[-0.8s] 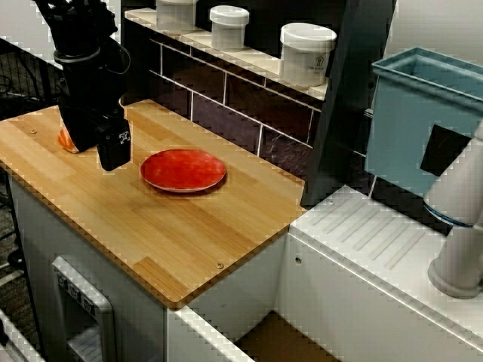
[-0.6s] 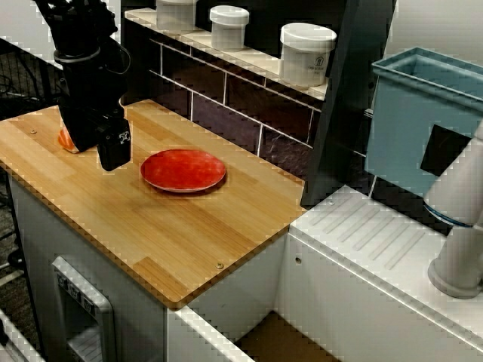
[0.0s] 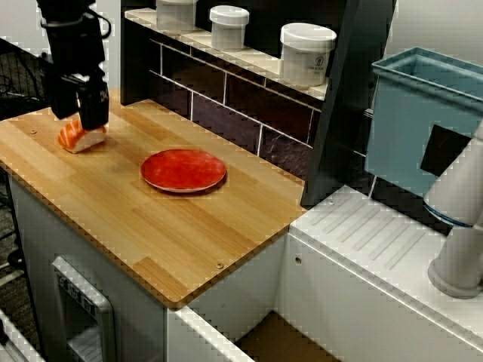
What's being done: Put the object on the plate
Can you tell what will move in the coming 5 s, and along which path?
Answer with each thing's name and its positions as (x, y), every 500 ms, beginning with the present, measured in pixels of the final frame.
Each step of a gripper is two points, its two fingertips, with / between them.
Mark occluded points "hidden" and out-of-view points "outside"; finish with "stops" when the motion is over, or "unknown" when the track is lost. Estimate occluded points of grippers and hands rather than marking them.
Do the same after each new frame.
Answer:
salmon sushi piece: (82, 136) (82, 136) (82, 136) (82, 136) (82, 136) (82, 136) (82, 136) (79, 121) (99, 107) (141, 118) (176, 140)
black robot gripper: (64, 116)/(94, 127) (41, 105)/(70, 113) (51, 102)/(82, 110) (62, 104)/(94, 113) (65, 121)/(96, 131) (66, 127)/(99, 138) (69, 129)/(97, 141) (69, 116)/(95, 127) (88, 101)/(116, 113) (131, 112)/(160, 126) (166, 133)/(194, 147)

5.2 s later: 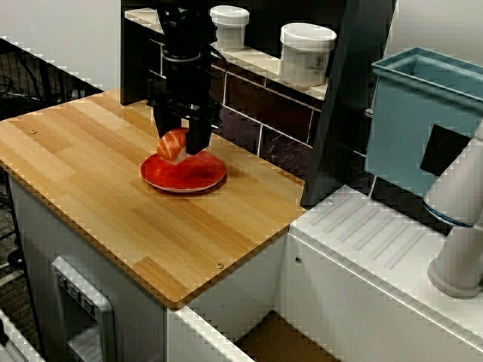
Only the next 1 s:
salmon sushi piece: (177, 145) (170, 162) (169, 167)
black robot gripper: (168, 138)/(195, 152) (159, 152)/(189, 169) (151, 152)/(185, 168)

